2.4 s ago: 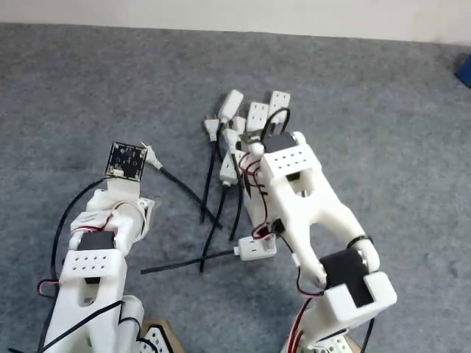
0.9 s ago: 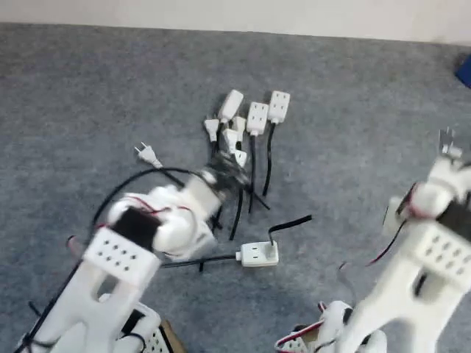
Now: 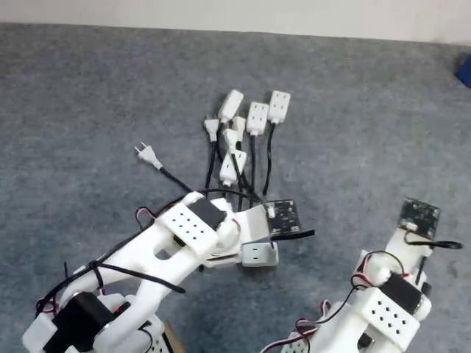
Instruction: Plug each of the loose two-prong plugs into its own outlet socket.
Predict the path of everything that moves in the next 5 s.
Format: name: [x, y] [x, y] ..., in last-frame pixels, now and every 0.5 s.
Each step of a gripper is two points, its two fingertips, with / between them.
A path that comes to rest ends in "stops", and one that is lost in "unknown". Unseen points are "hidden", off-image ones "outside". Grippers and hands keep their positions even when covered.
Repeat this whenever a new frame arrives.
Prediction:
white outlet socket with black cord: [258, 254] [258, 254] [258, 254] [256, 249] [244, 215] hidden hidden hidden hidden hidden hidden
left gripper: [238, 243]/[235, 264] [251, 238]/[249, 266] [253, 243]/[253, 285] [250, 239]/[252, 270] [240, 207]/[244, 228] [194, 157]/[205, 175] outside outside outside [105, 135]/[135, 152] [193, 146]/[216, 169]
right gripper: [374, 275]/[397, 282] [377, 275]/[400, 282] [376, 276]/[400, 283] [376, 276]/[399, 283] [374, 276]/[398, 284] [373, 276]/[396, 283] [371, 275]/[394, 282] [370, 273]/[393, 280] [367, 267]/[391, 273] [371, 233]/[394, 234] [372, 220]/[393, 221]

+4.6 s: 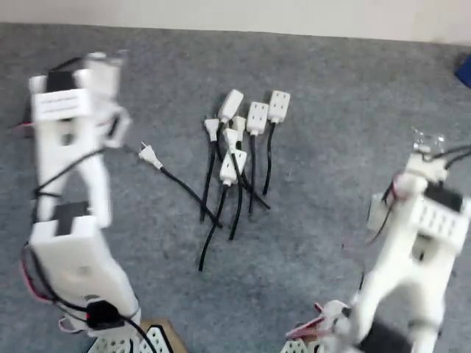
white outlet socket with black cord: [233, 168] [233, 168] [229, 163] [226, 157] [230, 164] [234, 189] [217, 254] [215, 263] [216, 268] stops
white two-prong plug with black cord: [230, 139] hidden [248, 140] [248, 140] hidden hidden [248, 140] stops
left gripper: [105, 135]/[135, 152] [215, 149]/[236, 174] [217, 153]/[239, 173] [218, 149]/[236, 166] [223, 156]/[234, 174] [227, 180]/[232, 201] [212, 244]/[210, 267] [209, 250]/[204, 287] [210, 254]/[204, 290] [210, 257]/[204, 288] [214, 256]/[211, 285]
right gripper: [372, 224]/[394, 224] [372, 219]/[393, 221] [371, 237]/[391, 238] [370, 239]/[390, 240] [370, 239]/[390, 240] [370, 239]/[389, 240] [367, 239]/[387, 240] [366, 240]/[386, 242] stops

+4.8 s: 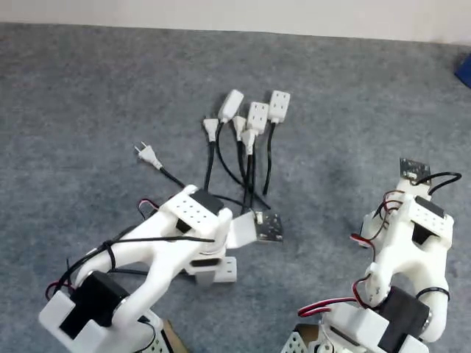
white outlet socket with black cord: [217, 270] [220, 268] [235, 247] [238, 249] [240, 251] stops
left gripper: [208, 256]/[204, 286] [224, 257]/[223, 283] [243, 237]/[242, 260] [247, 236]/[247, 261] [251, 236]/[252, 263] [240, 208]/[247, 235] [157, 185]/[176, 203] [107, 183]/[131, 194] [109, 195]/[133, 201] [111, 206]/[135, 207] [111, 206]/[135, 207]
right gripper: [364, 242]/[384, 243] [364, 242]/[384, 243] [364, 242]/[384, 243] [364, 242]/[384, 243] [364, 242]/[384, 243] [364, 242]/[384, 243] [347, 215]/[369, 210] [311, 187]/[335, 176] [270, 171]/[295, 158] [230, 154]/[255, 140] [232, 155]/[255, 141]

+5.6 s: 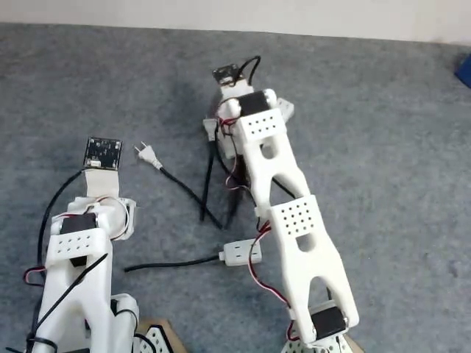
white two-prong plug with black cord: hidden hidden hidden hidden [280, 223] [297, 232] [299, 228] [300, 229] [299, 233] [298, 237] [298, 238]
right gripper: [235, 156]/[255, 143] [247, 150]/[262, 142] [262, 148]/[277, 143] [246, 197]/[258, 185] [283, 234]/[293, 221] [299, 242]/[308, 229] [301, 239]/[310, 226] [301, 240]/[311, 227] [300, 243]/[310, 231] [300, 247]/[309, 234] [300, 248]/[309, 235]

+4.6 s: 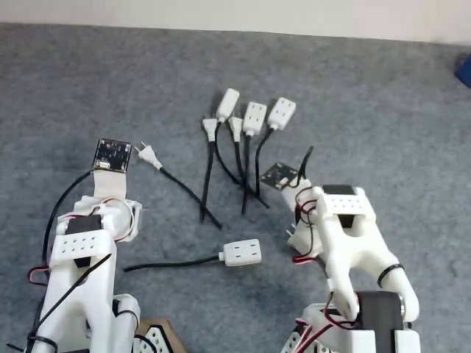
white two-prong plug with black cord: [298, 238] [298, 237] [299, 236] [295, 234] [277, 217] [256, 204] [223, 203] [209, 217] [208, 218] [209, 215] [212, 216]
left gripper: [117, 207]/[141, 210] [117, 207]/[141, 210] [117, 207]/[141, 210] [118, 203]/[143, 206] [125, 184]/[154, 188] [131, 174]/[168, 179] [134, 193]/[196, 202] [143, 201]/[203, 211] [147, 198]/[202, 212] [148, 197]/[203, 211] [147, 198]/[199, 211]
right gripper: [300, 248]/[309, 235] [300, 248]/[309, 234] [300, 247]/[310, 233] [296, 245]/[306, 231] [277, 229]/[288, 216] [256, 215]/[267, 202] [223, 214]/[234, 201] [210, 227]/[219, 213] [208, 228]/[218, 215] [209, 225]/[219, 212] [212, 225]/[221, 212]

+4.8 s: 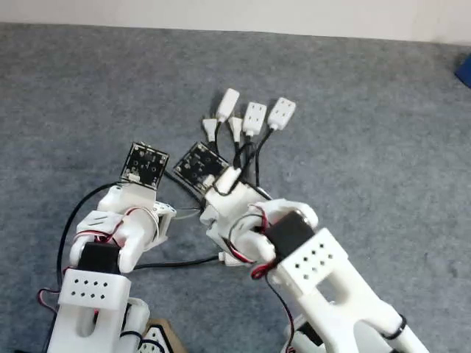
white two-prong plug with black cord: [209, 214] [216, 219] [224, 224] [228, 227] hidden hidden hidden hidden hidden hidden hidden
left gripper: [149, 197]/[202, 211] [145, 200]/[195, 212] [142, 202]/[189, 212] [137, 205]/[178, 214] [134, 208]/[166, 216] [134, 209]/[164, 217] [134, 210]/[162, 217] [134, 210]/[162, 217] [134, 210]/[162, 217] [134, 210]/[164, 217] [134, 210]/[166, 218]
right gripper: [209, 224]/[219, 210] [216, 228]/[225, 215] [222, 233]/[232, 220] [231, 241]/[238, 227] [239, 249]/[242, 233] [241, 249]/[242, 233] [243, 250]/[242, 233] [243, 251]/[243, 234] [242, 249]/[242, 233] [243, 249]/[242, 233] [247, 249]/[245, 233]

